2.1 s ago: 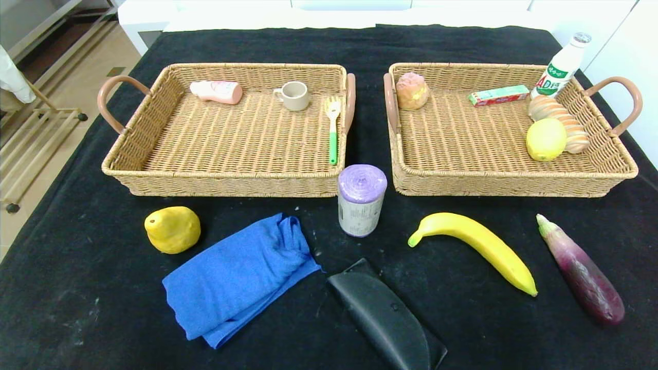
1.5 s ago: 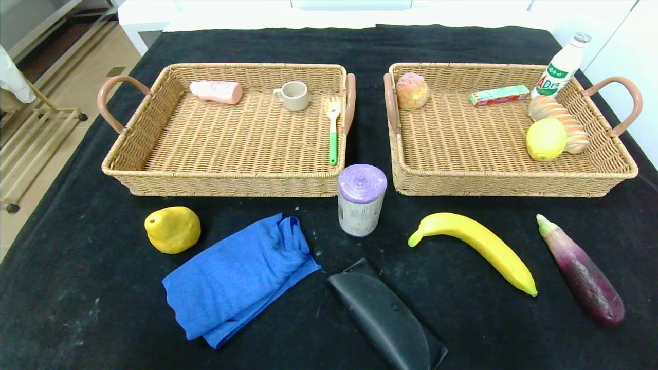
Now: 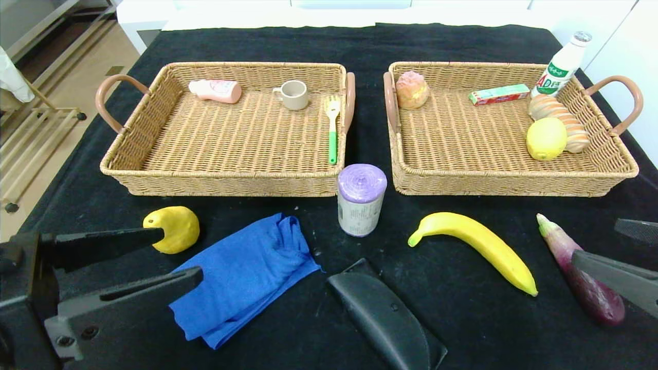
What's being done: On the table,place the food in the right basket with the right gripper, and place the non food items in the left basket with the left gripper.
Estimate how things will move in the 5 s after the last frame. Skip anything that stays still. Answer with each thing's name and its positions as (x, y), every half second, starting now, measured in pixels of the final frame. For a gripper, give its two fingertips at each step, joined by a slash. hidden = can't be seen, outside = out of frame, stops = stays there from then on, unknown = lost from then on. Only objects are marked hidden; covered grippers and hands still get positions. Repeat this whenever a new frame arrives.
purple eggplant: (584, 272) (584, 272) (584, 272) (584, 272) (584, 272) (584, 272) (585, 273) (587, 273) (587, 266) (569, 207) (550, 148)
left gripper: (202, 273)/(164, 233) (211, 271)/(174, 232) (219, 269)/(180, 232) (221, 266)/(179, 232) (216, 263)/(175, 227) (217, 267)/(177, 229) stops
right gripper: (573, 258)/(615, 225) (582, 261)/(631, 232) (586, 266)/(640, 243) (580, 273)/(634, 260) (558, 278)/(613, 268) (548, 279)/(607, 267) (549, 278)/(606, 266) (556, 277)/(604, 266) (559, 269)/(600, 260) (543, 212)/(582, 203) (526, 156)/(563, 146)

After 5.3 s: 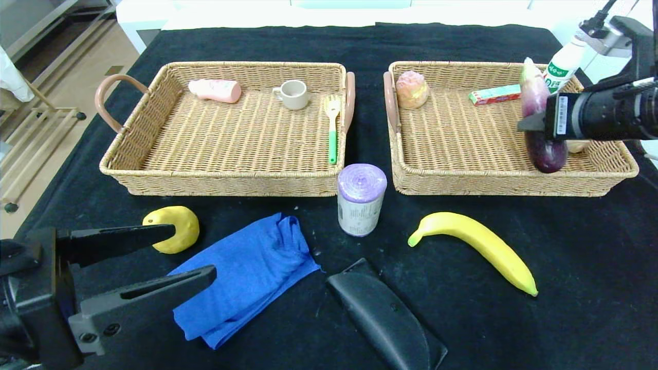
purple eggplant: (541, 117) (511, 103) (482, 133) (477, 135) (469, 135) stops
left gripper: (216, 271)/(176, 230) (216, 272)/(175, 229) (215, 275)/(174, 231) (216, 279)/(176, 233) stops
right gripper: (517, 125)/(553, 115) (493, 105)/(529, 96) (479, 114)/(523, 101) (475, 126)/(521, 111) (479, 174)/(527, 157) (477, 227)/(528, 203) (464, 250)/(515, 217) (453, 261)/(503, 225) (455, 260)/(495, 230) (465, 258)/(489, 239) (468, 258)/(487, 242)

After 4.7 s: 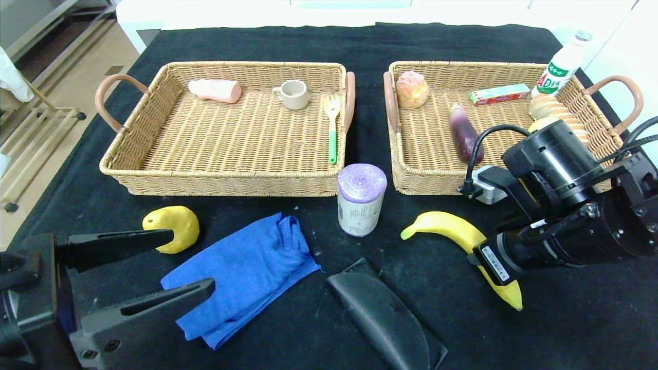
yellow banana: (472, 249) (473, 249) (490, 247) (524, 204) (531, 130) (516, 97) (504, 90) (479, 115) (473, 123) stops
right gripper: (468, 258)/(487, 242) (469, 258)/(488, 241) (485, 256)/(506, 240) (519, 217)/(547, 204) (526, 149)/(555, 138) (511, 114)/(534, 105) (498, 105)/(522, 97) (490, 105)/(521, 91) (485, 103)/(522, 88) (488, 124)/(531, 108) (504, 176)/(551, 154)

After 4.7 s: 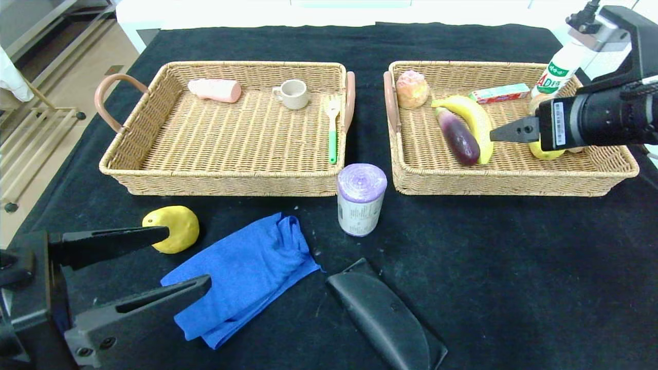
left gripper: (211, 281)/(170, 232) (211, 289)/(170, 238) (207, 290)/(159, 244) (204, 285)/(150, 244) (204, 270)/(147, 232) (210, 260)/(152, 225) (240, 270)/(184, 236) (259, 281)/(209, 252) (265, 289)/(213, 257) (268, 297)/(216, 264) (264, 301)/(220, 270)
right gripper: (489, 135)/(535, 117) (512, 197)/(559, 172) (544, 271)/(579, 225) (568, 323)/(594, 261) (574, 326)/(598, 264) (580, 329)/(603, 266) (589, 328)/(612, 264) (591, 324)/(616, 263) (588, 326)/(614, 265) (584, 328)/(610, 267) (581, 330)/(608, 269)

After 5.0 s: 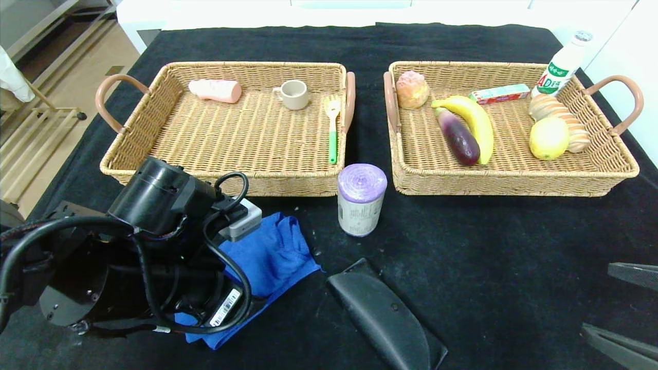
blue cloth: (242, 277) (245, 278) (246, 279) (246, 278) (250, 272) (244, 222) (229, 151) (234, 106) (254, 83) (259, 93) (269, 115)
left gripper: (264, 301)/(220, 270) (245, 288)/(232, 278) (243, 287)/(232, 279) (243, 286)/(233, 277) (247, 268)/(239, 260) (242, 222)/(237, 214) (230, 150)/(226, 143) (237, 106)/(233, 99) (258, 83)/(255, 76) (264, 93)/(260, 84) (276, 102)/(257, 81)

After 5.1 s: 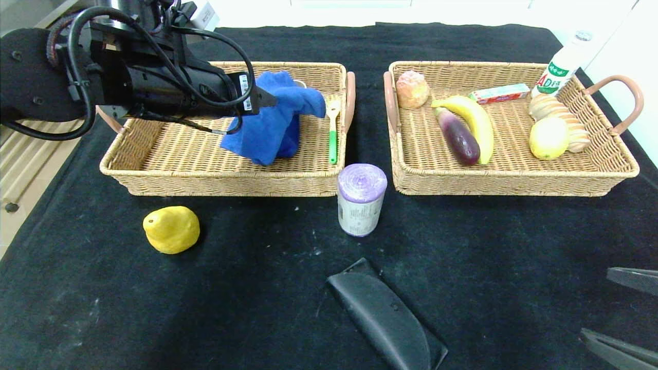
left gripper: (278, 103)/(257, 80) (301, 123)/(274, 96) (329, 145)/(296, 115) (368, 173)/(326, 143) (386, 198)/(340, 167) (389, 211)/(342, 179) (394, 209)/(344, 180) (400, 205)/(347, 179) (398, 206)/(347, 181) (388, 210)/(345, 185) (386, 209)/(344, 185)

